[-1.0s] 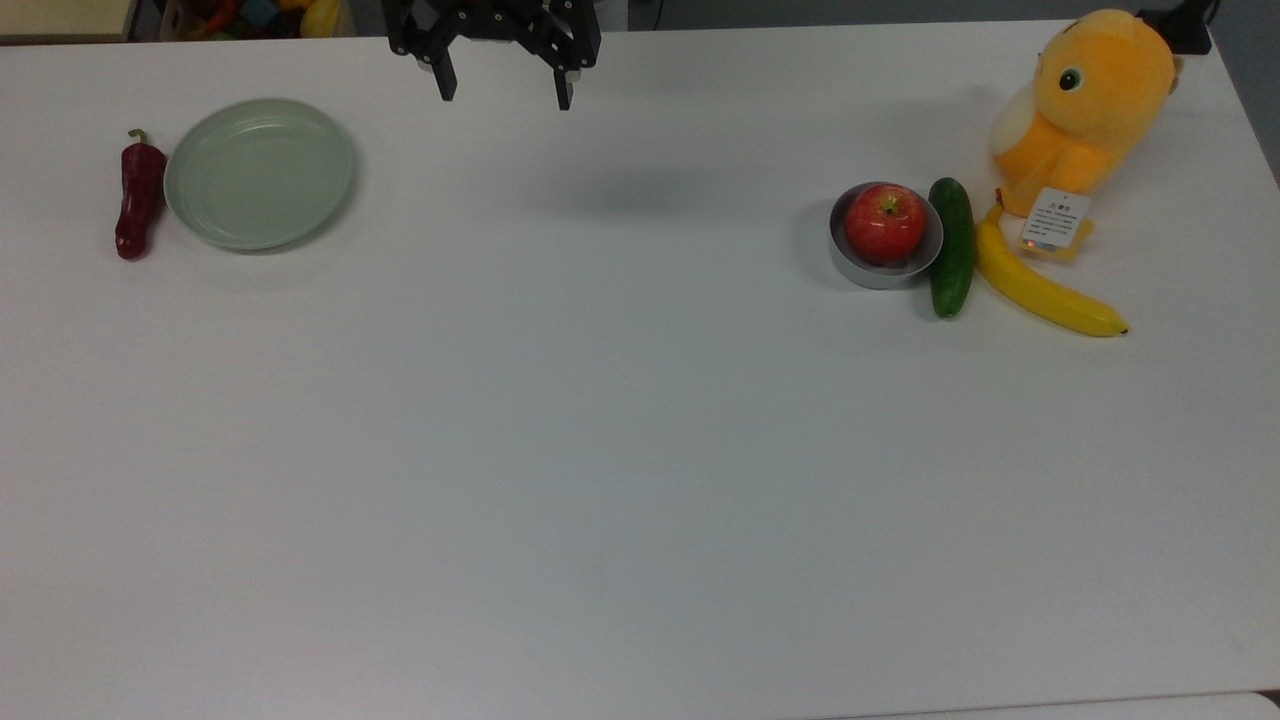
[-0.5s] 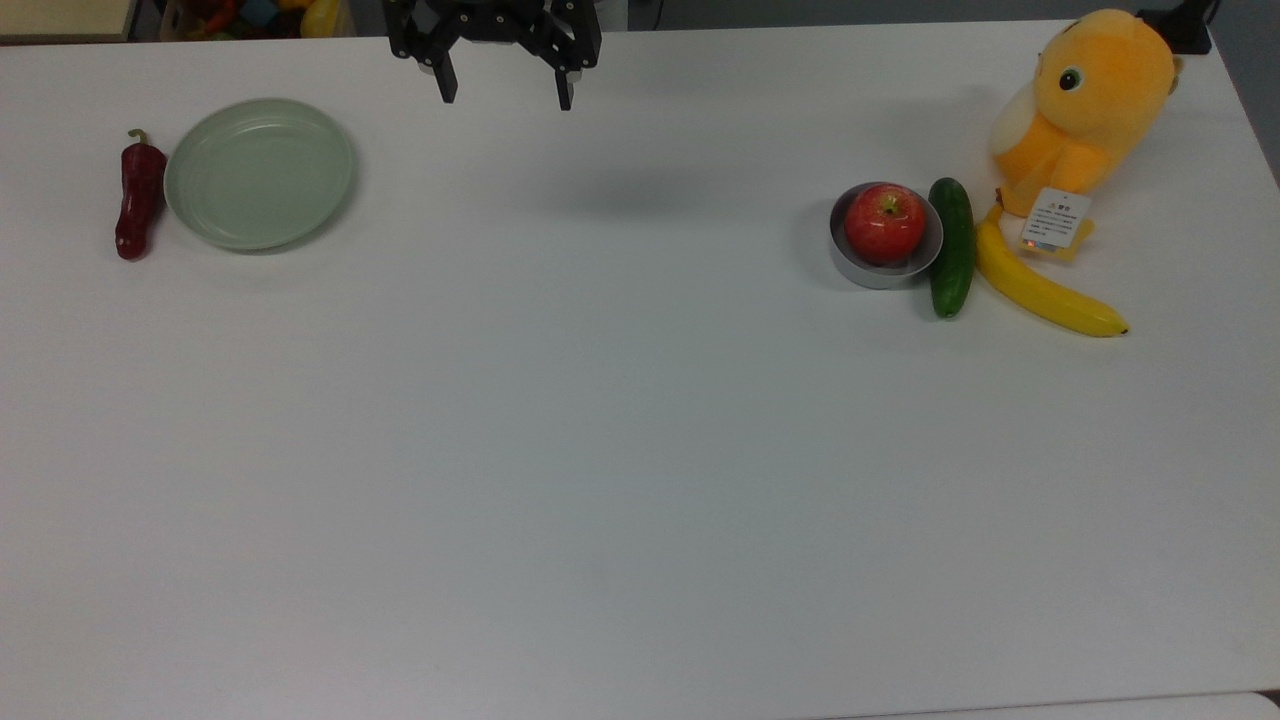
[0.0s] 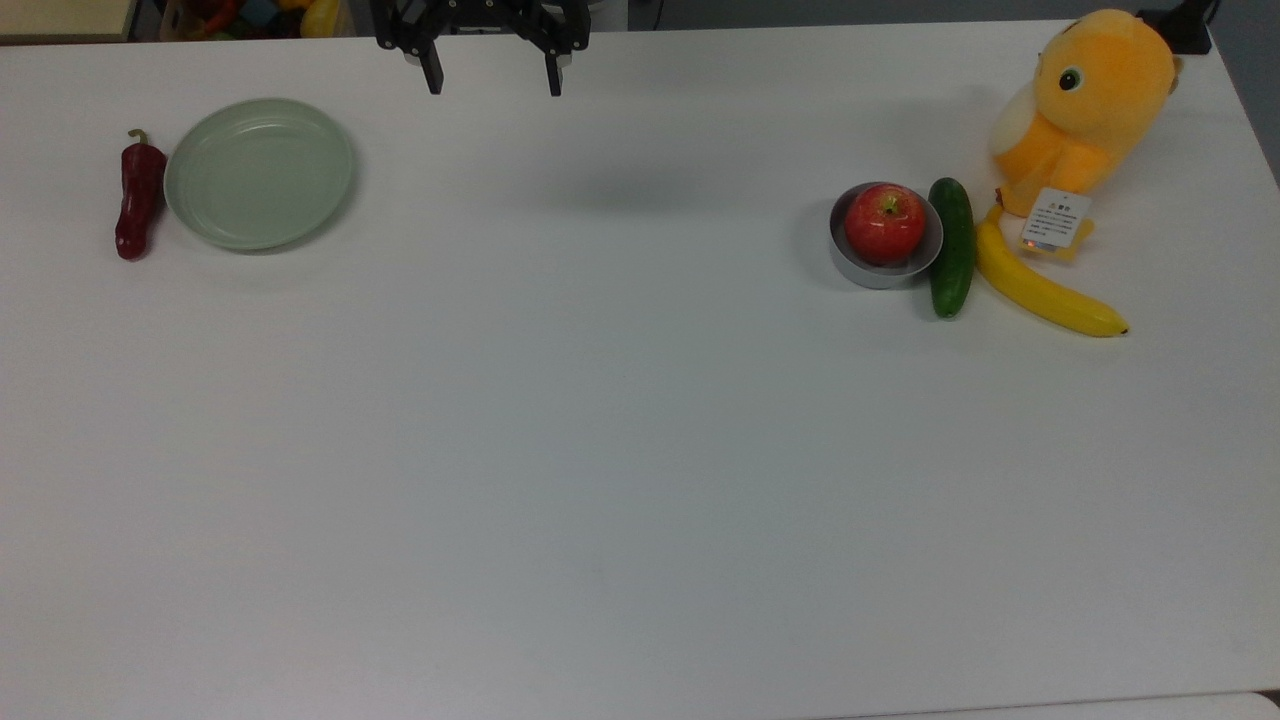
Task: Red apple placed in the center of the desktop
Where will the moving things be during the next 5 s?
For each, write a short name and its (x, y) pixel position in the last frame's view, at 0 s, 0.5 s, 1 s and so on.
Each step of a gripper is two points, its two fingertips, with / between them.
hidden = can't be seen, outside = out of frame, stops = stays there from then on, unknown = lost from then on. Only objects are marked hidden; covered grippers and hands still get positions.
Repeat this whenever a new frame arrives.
red apple: (884, 224) (884, 224) (884, 224) (884, 224) (884, 224) (884, 224) (884, 224) (885, 226) (895, 216) (877, 203) (743, 226)
gripper: (444, 90)/(552, 90) (442, 85)/(549, 86) (600, 116)/(703, 105) (767, 198)/(862, 183) (839, 192)/(927, 171) (845, 197)/(925, 175) (848, 217)/(925, 194) (857, 228)/(915, 210) (864, 226)/(921, 208) (882, 189)/(948, 170) (708, 225)/(777, 218)

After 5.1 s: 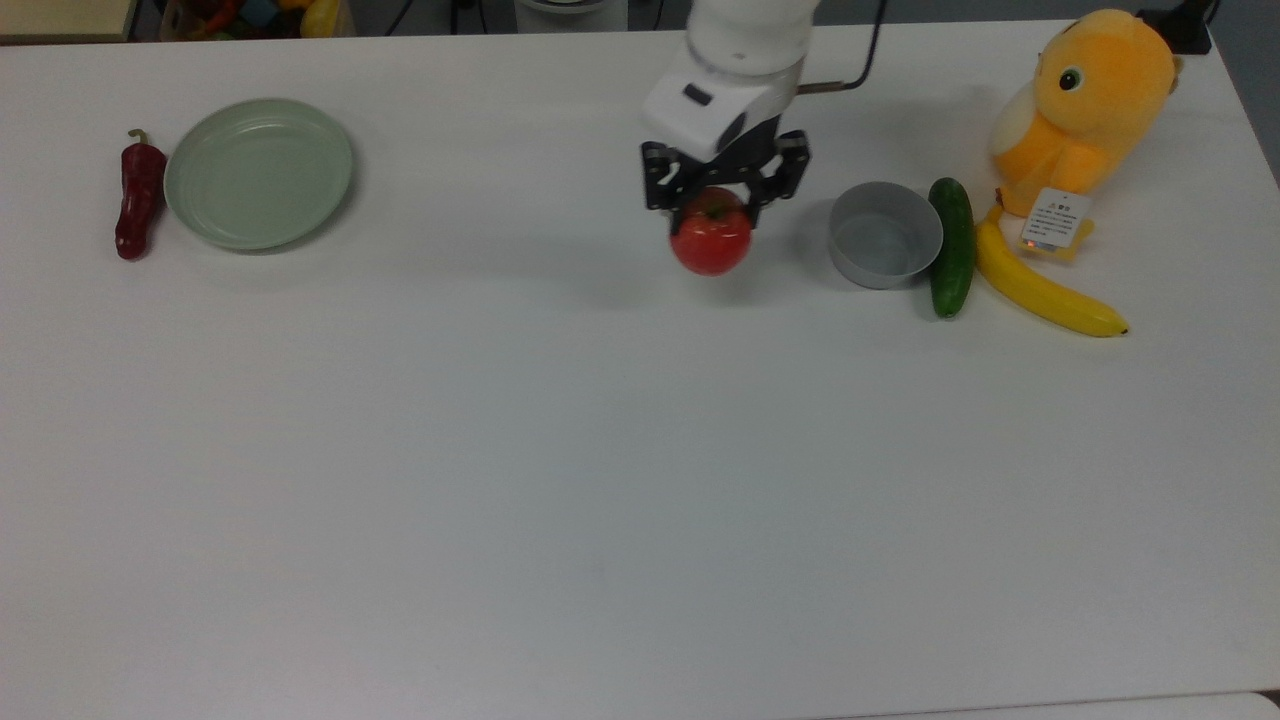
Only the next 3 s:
red apple: (710, 232) (621, 240) (598, 261) stops
gripper: (677, 228)/(745, 222) (585, 237)/(650, 235) (569, 261)/(632, 259) (561, 260)/(642, 258) (559, 252)/(648, 250) (545, 161)/(647, 159) (486, 83)/(594, 85)

